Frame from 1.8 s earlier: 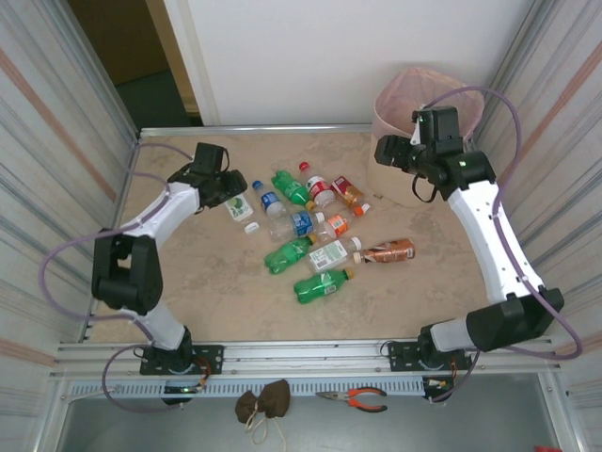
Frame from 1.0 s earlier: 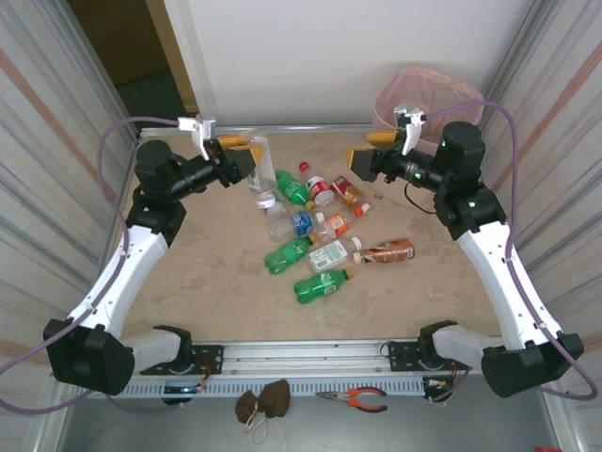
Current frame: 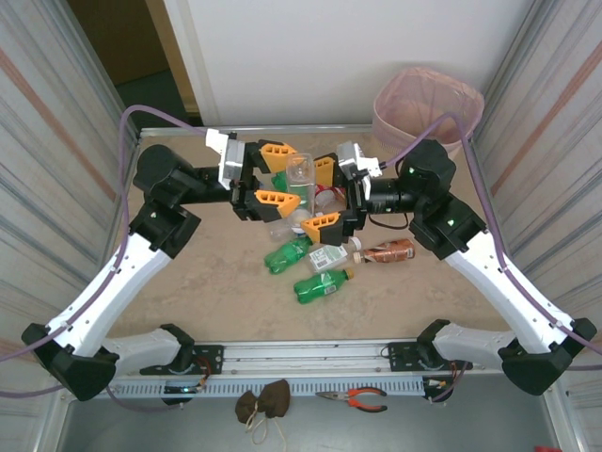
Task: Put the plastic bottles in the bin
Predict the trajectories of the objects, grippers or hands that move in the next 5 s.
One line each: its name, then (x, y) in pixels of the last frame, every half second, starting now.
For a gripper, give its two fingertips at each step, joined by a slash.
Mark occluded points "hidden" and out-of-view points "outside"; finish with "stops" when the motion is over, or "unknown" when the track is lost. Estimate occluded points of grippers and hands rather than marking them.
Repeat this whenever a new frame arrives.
clear square bottle with white cap and green label: (300, 189) (302, 191) (303, 188) (340, 161) (386, 128) (433, 95) hidden hidden hidden (431, 142) (431, 142)
robot's left gripper: (300, 164)/(298, 198) (302, 166)/(299, 201) (299, 161)/(298, 201) (288, 164)/(296, 201) (287, 168)/(298, 200) (287, 169)/(298, 200) (287, 172)/(299, 201) (286, 175)/(299, 202) (284, 178)/(298, 204) (284, 185)/(298, 209) (288, 193)/(302, 213)
robot's right gripper: (303, 221)/(302, 178) (301, 215)/(301, 185) (301, 210)/(302, 182) (333, 156)/(345, 134) (405, 80)/(426, 80) (427, 90)/(446, 98) (427, 126)/(445, 136) (423, 140)/(439, 150) (421, 138)/(443, 151) (432, 109)/(456, 125) (441, 109)/(467, 124)

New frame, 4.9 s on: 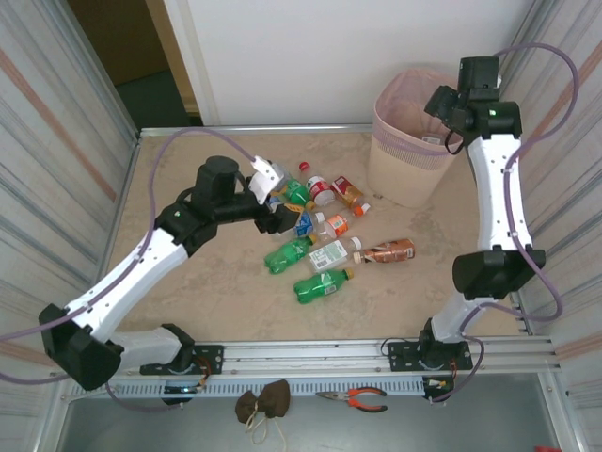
green bottle with yellow cap: (289, 254) (289, 254) (289, 254) (289, 254) (289, 254) (290, 251) (300, 215) (309, 185) (308, 182) (305, 184) (310, 180)
robot's left gripper: (288, 190)/(302, 211) (283, 219)/(296, 237) (272, 250)/(286, 270) (271, 257)/(285, 276) (272, 261)/(282, 276) (271, 260)/(281, 275) (289, 229)/(301, 244) (316, 202)/(322, 221) (318, 197)/(316, 223) (322, 200)/(317, 227) (323, 202)/(319, 228)
robot's right gripper: (440, 105)/(466, 121) (440, 128)/(466, 142) (437, 134)/(463, 148) (435, 132)/(460, 146) (434, 132)/(460, 145) (435, 132)/(460, 146) (406, 132)/(428, 140) (356, 158)/(372, 138) (329, 207)/(334, 166) (302, 211)/(304, 179) (297, 200)/(300, 177)

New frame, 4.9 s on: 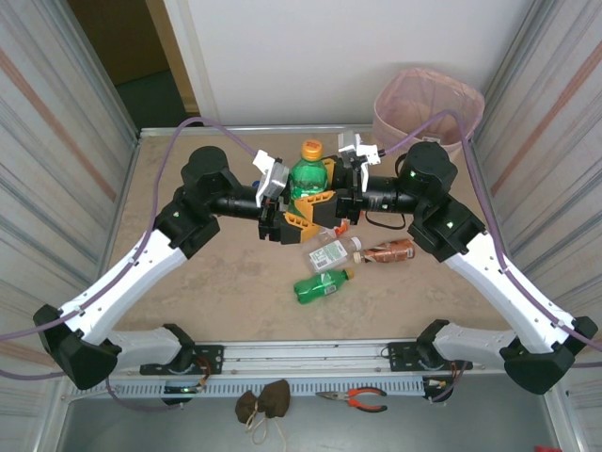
green bottle with yellow cap: (309, 182) (314, 174) (320, 167) (364, 134) (408, 102) (422, 97) (414, 112) (406, 126) (408, 129) stops
robot's left gripper: (324, 202)/(319, 228) (322, 196)/(317, 229) (306, 186)/(310, 222) (302, 183)/(312, 214) (304, 185)/(314, 214) (304, 184)/(314, 212) (301, 192)/(312, 218) (297, 192)/(310, 217) (294, 198)/(306, 223) (297, 209)/(309, 232) (308, 251)/(321, 271)
robot's right gripper: (298, 200)/(300, 177) (295, 196)/(298, 174) (308, 178)/(315, 161) (364, 133)/(378, 126) (411, 93)/(429, 96) (412, 88)/(427, 96) (402, 118)/(416, 129) (403, 128)/(420, 139) (406, 126)/(429, 138) (417, 107)/(442, 119) (422, 116)/(449, 128)

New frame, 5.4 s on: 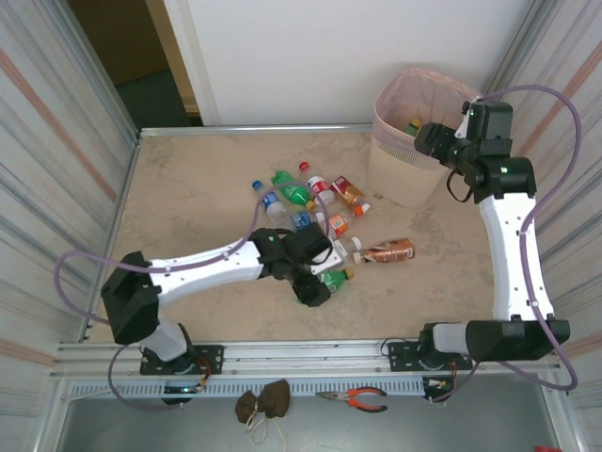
green bottle with yellow cap: (322, 284) (322, 284) (322, 284) (321, 269) (320, 232) (319, 195) (312, 172) (312, 171) (315, 175) stops
robot's left gripper: (309, 274)/(322, 296) (300, 285)/(313, 309) (300, 291)/(310, 310) (301, 291)/(310, 308) (313, 270)/(324, 287) (314, 220)/(327, 233) (316, 188)/(325, 204) (322, 187)/(324, 210) (331, 198)/(328, 223) stops
robot's right gripper: (425, 137)/(452, 148) (426, 147)/(453, 158) (424, 155)/(451, 166) (425, 155)/(451, 165) (421, 151)/(447, 161) (405, 139)/(428, 141) (360, 162)/(377, 143) (331, 203)/(338, 166) (315, 197)/(320, 162) (314, 194)/(317, 167) (314, 191)/(317, 168)

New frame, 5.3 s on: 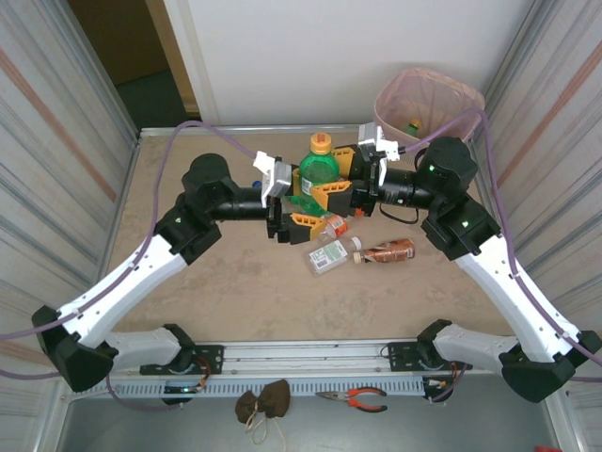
green bottle with yellow cap: (409, 133) hidden (409, 133) (409, 133) (407, 134) (394, 130) stops
green bottle with yellow cap: (319, 176) (349, 125) (419, 87) (433, 100) (430, 125) (426, 137) stops
robot's left gripper: (325, 189)/(326, 224) (311, 187)/(318, 223) (306, 191)/(313, 228) (304, 199)/(311, 233) (300, 203)/(309, 236) (295, 204)/(305, 236) (292, 201)/(305, 231) (292, 203)/(309, 225) (303, 216)/(317, 236) (314, 238)/(326, 259) (312, 248)/(326, 268)
robot's right gripper: (314, 186)/(318, 164) (342, 130)/(355, 115) (410, 82)/(428, 85) (433, 84)/(449, 93) (428, 118)/(443, 126) (418, 133)/(433, 141) (417, 129)/(439, 141) (429, 99)/(455, 112) (436, 113)/(464, 125) (446, 150)/(474, 163) (444, 157)/(471, 169)

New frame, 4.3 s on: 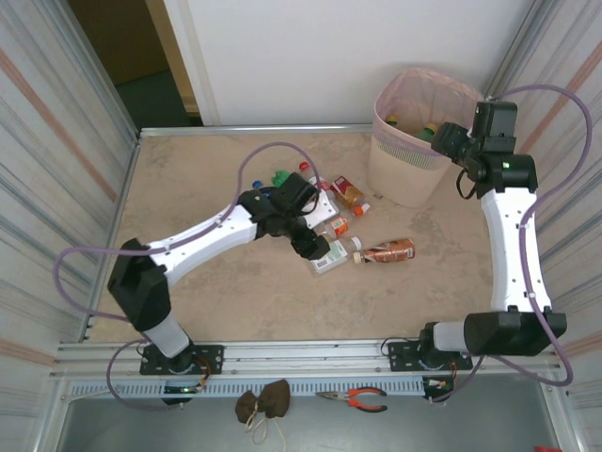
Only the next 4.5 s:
clear square bottle with white cap and white label: (333, 254) (333, 254) (333, 254) (334, 254) (333, 248) (327, 225) (319, 191) (323, 179) (328, 184) (330, 187)
robot's left gripper: (311, 229)/(324, 249) (312, 245)/(325, 265) (311, 253)/(325, 273) (312, 260)/(321, 278) (306, 258)/(315, 276) (314, 241)/(327, 256) (306, 211)/(319, 222) (323, 192)/(330, 211) (334, 194)/(334, 222) (335, 199)/(333, 227)
robot's right gripper: (445, 137)/(473, 150) (446, 155)/(473, 167) (440, 163)/(466, 175) (431, 164)/(456, 174) (420, 166)/(445, 175) (390, 182)/(414, 186) (363, 179)/(384, 171) (333, 195)/(347, 167) (327, 206)/(334, 168) (323, 207)/(326, 178)

